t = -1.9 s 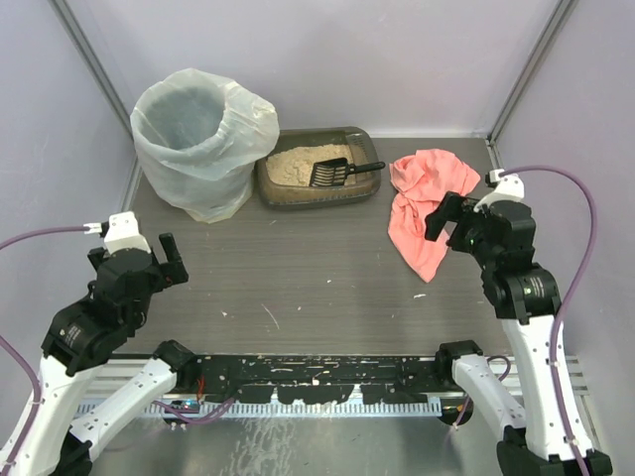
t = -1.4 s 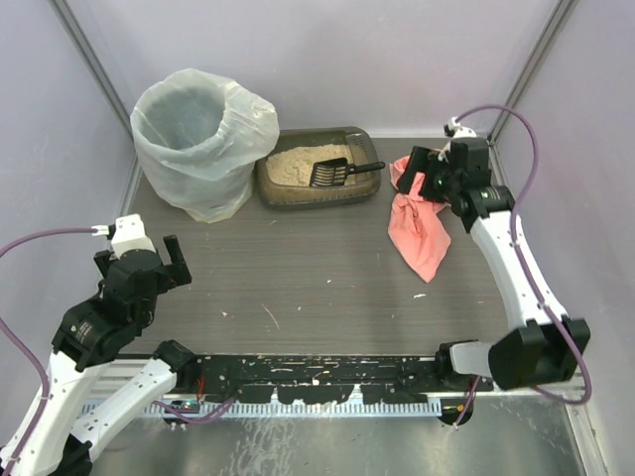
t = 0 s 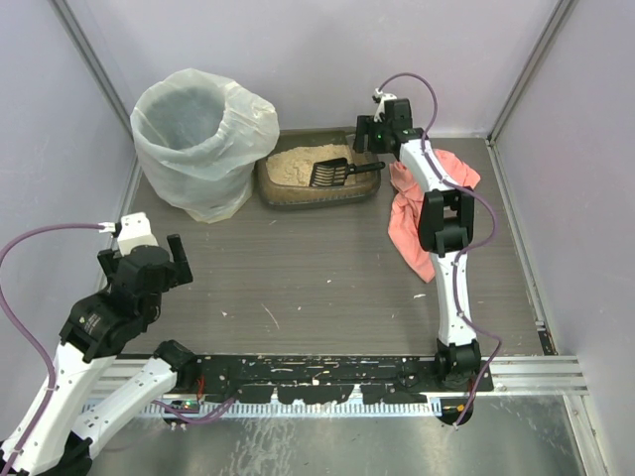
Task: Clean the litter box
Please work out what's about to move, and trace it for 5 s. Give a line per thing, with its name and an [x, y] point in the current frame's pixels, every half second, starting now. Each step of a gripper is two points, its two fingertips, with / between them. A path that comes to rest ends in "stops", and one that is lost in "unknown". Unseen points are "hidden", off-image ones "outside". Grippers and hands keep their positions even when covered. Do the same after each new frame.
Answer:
dark litter box with sand: [319, 167] [319, 167] [319, 167] [319, 168] [318, 174] [318, 181] [319, 187] [320, 192] [321, 193] [321, 199] [323, 215]
black slotted scoop: [341, 172] [341, 172] [341, 172] [341, 173] [339, 184] [336, 195] [333, 203] [331, 210] [330, 211] [325, 217] [317, 235]
robot's right gripper: [353, 148]/[376, 147] [357, 150]/[374, 152] [357, 151]/[378, 154] [359, 152]/[373, 155] [367, 167]/[380, 172] [371, 199]/[382, 205] [371, 204]/[399, 214] [363, 166]/[390, 164] [356, 175]/[371, 172] [361, 188]/[374, 186] [363, 222]/[375, 221]

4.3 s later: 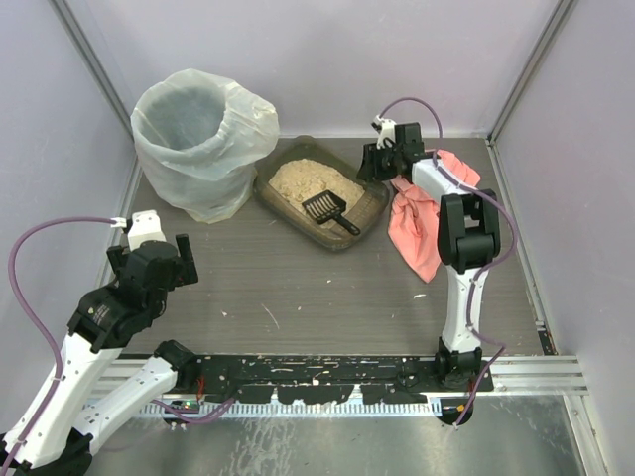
dark litter box with sand: [321, 193] [320, 209] [328, 228] [335, 246] [337, 252] stops
black slotted scoop: [329, 211] [316, 228] [320, 248] [325, 269] [326, 275] stops
bin lined with white plastic bag: [202, 145] [202, 145] [202, 145] [202, 145] [202, 145] [202, 145] [202, 145] [194, 153] [204, 169] [216, 187] [224, 199]
robot's left gripper: [142, 268]/[185, 260] [144, 269]/[187, 260] [155, 263]/[196, 255] [156, 235]/[200, 229] [186, 146]/[230, 153] [192, 126]/[220, 131] [215, 139]/[229, 143] [222, 143]/[223, 144] [249, 165]/[250, 166] [246, 183]/[255, 185] [215, 163]/[250, 169]
robot's right gripper: [357, 178]/[370, 176] [362, 212]/[374, 210] [372, 245]/[385, 245] [375, 268]/[402, 271] [377, 250]/[405, 248] [374, 263]/[397, 259] [374, 264]/[394, 261] [375, 264]/[393, 261] [375, 265]/[393, 262] [374, 265]/[397, 262] [383, 249]/[415, 250]

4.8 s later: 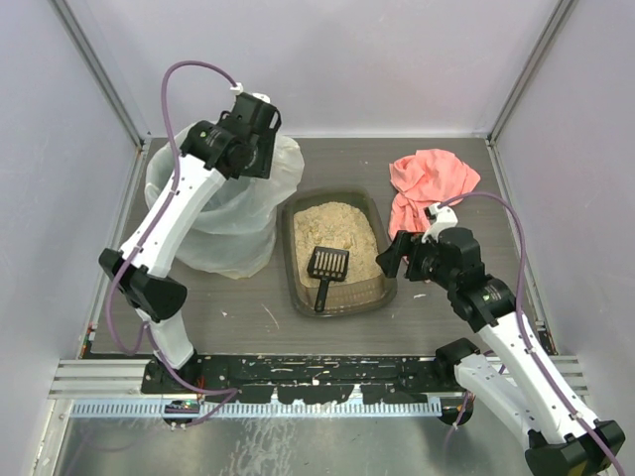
bin lined with white plastic bag: [224, 199] [225, 199] [226, 198] [229, 196] [236, 191] stops
robot's left gripper: [229, 165]/[256, 168] [176, 188]/[221, 193] [143, 221]/[188, 211] [139, 216]/[170, 196] [164, 192]/[178, 182] [169, 183]/[193, 164] [129, 175]/[164, 152] [159, 223]/[201, 222] [168, 242]/[209, 242] [181, 247]/[219, 248] [192, 245]/[229, 247]
robot's right gripper: [378, 258]/[407, 257] [389, 241]/[424, 244] [382, 247]/[415, 248] [381, 252]/[413, 251] [381, 254]/[413, 253] [379, 253]/[411, 253] [378, 248]/[411, 247] [313, 287]/[345, 276] [314, 300]/[338, 291] [341, 289]/[363, 283] [344, 281]/[377, 274]

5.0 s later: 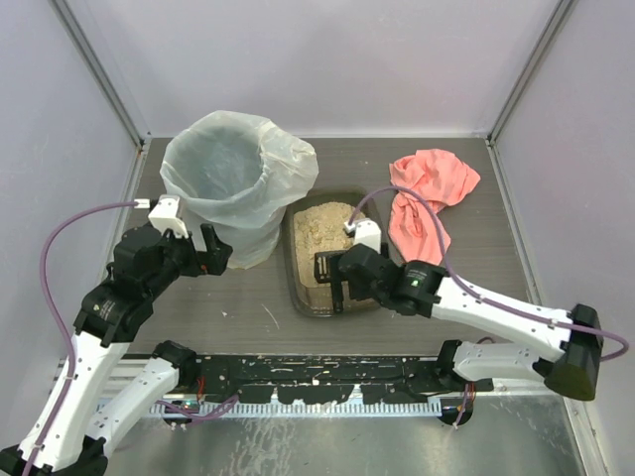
black slotted scoop: [332, 277] [339, 277] [345, 277] [346, 276] [347, 276] [347, 273] [353, 261] [363, 248] [358, 252] stops
robot's left gripper: [193, 245]/[229, 247] [196, 246]/[232, 248] [210, 242]/[244, 246] [216, 240]/[249, 242] [213, 241]/[247, 243] [213, 241]/[247, 243] [211, 239]/[245, 241] [228, 212]/[258, 227] [322, 232]/[331, 263] [353, 239]/[359, 261] [358, 243]/[362, 257]
robot's right gripper: [334, 286]/[368, 277] [342, 298]/[367, 289] [367, 278]/[397, 272] [367, 266]/[395, 277] [354, 288]/[374, 302] [360, 288]/[364, 291] [362, 254]/[367, 256] [370, 242]/[376, 243] [365, 246]/[371, 246] stops

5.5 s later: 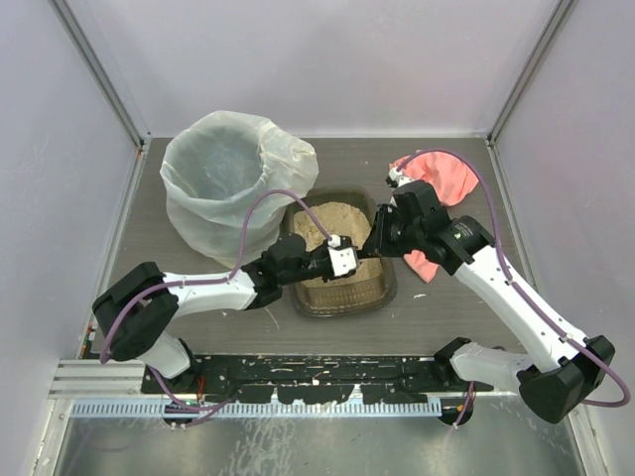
black slotted scoop: [359, 253] [356, 256] [354, 258] [354, 258] [353, 257] [353, 255] [358, 236] [363, 230] [366, 229] hidden hidden
robot's left gripper: [357, 248]/[360, 260] [357, 253]/[359, 258] [359, 244]/[362, 249] [358, 243]/[361, 248] [357, 243]/[360, 248] [342, 230]/[359, 252] [273, 229]/[306, 249] [221, 254]/[258, 264] [215, 259]/[253, 269] [196, 255]/[235, 261] [191, 268]/[230, 270]
robot's right gripper: [365, 247]/[371, 247] [360, 236]/[380, 237] [364, 231]/[383, 231] [359, 230]/[371, 230] [360, 234]/[368, 233] [365, 232]/[370, 232] [367, 218]/[372, 218] [370, 212]/[376, 210] [369, 209]/[375, 208] [357, 207]/[363, 204] [351, 209]/[357, 206]

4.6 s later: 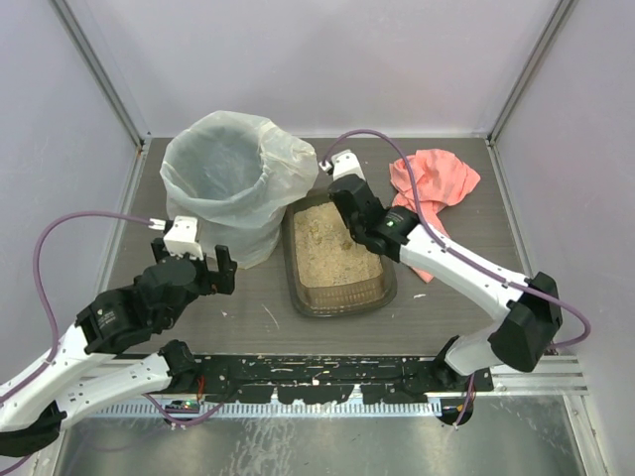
beige litter clump: hidden hidden hidden [339, 242] [336, 242] [333, 243] [330, 245] [328, 243] [329, 230] [331, 219] [329, 215]
robot's left gripper: [194, 257]/[234, 262] [189, 269]/[228, 270] [192, 270]/[231, 271] [194, 272]/[233, 274] [190, 271]/[229, 272] [182, 270]/[221, 268] [182, 270]/[221, 268] [181, 270]/[220, 268] [177, 271]/[216, 268] [167, 273]/[207, 267] [164, 273]/[202, 266]
robot's right gripper: [354, 205]/[360, 202] [350, 210]/[355, 207] [340, 216]/[345, 213] [349, 211]/[354, 210] [368, 213]/[374, 213] [365, 219]/[370, 219] [370, 228]/[374, 229] [374, 230]/[378, 231] [380, 218]/[382, 221] [390, 211]/[391, 213] [388, 211]/[388, 213]

